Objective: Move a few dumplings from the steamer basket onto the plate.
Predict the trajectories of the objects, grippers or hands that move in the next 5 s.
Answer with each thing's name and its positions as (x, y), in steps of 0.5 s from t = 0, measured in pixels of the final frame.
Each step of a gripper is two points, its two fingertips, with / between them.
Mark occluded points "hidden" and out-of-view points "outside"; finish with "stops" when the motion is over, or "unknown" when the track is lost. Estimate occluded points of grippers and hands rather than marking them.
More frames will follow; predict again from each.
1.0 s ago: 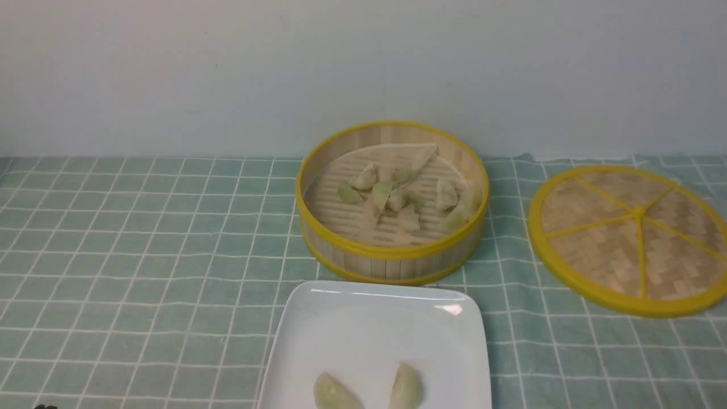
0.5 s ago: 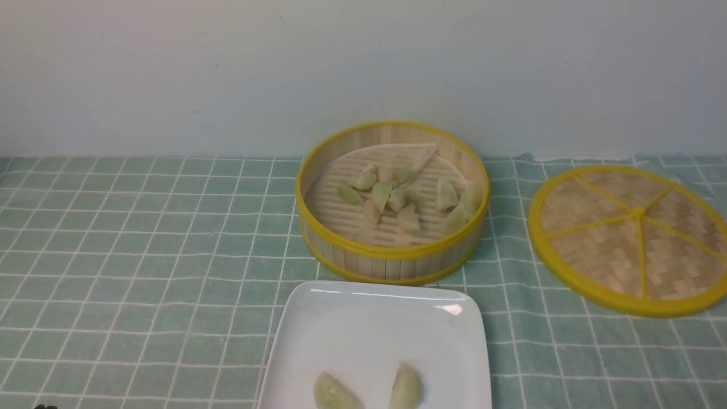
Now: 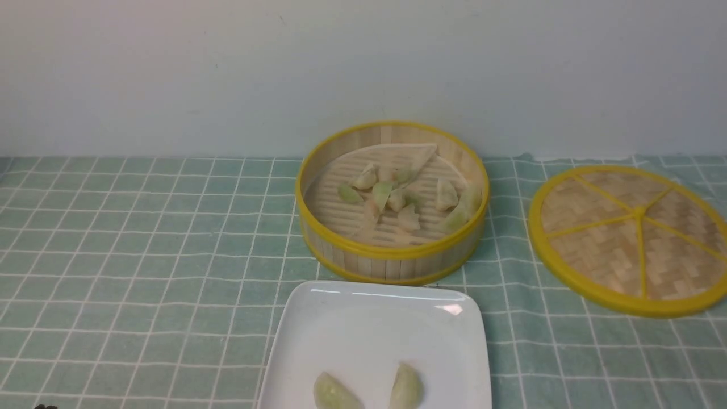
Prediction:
white dumpling: (446, 195) (446, 195) (446, 195) (446, 195) (448, 183) (453, 152) (458, 120) (449, 232) (439, 343) (437, 366) (437, 366)
robot's right gripper: outside outside (639, 215)/(639, 215) (474, 175)/(479, 172) (426, 189)/(457, 168) (434, 204)/(452, 194) (441, 117)/(464, 108) (425, 299)/(446, 286) (402, 332)/(436, 305) (401, 191)/(440, 172) (397, 235)/(422, 224)

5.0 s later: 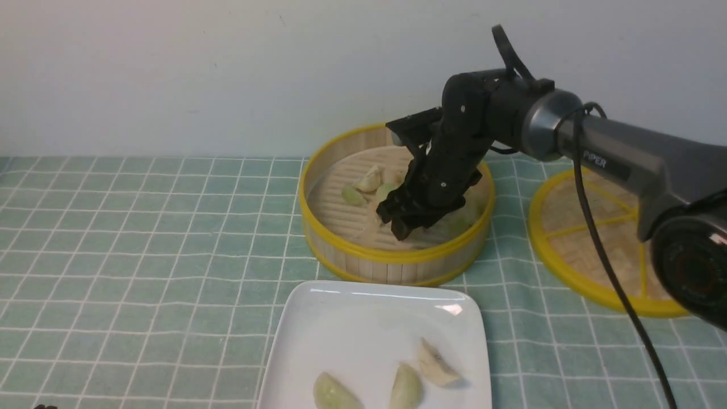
pale pink dumpling: (413, 227) hidden hidden hidden (408, 323) stops
robot's right gripper: (397, 235)/(422, 224) (421, 177)/(438, 171) (402, 326)/(424, 315) (411, 264)/(431, 253) outside outside outside outside outside stops

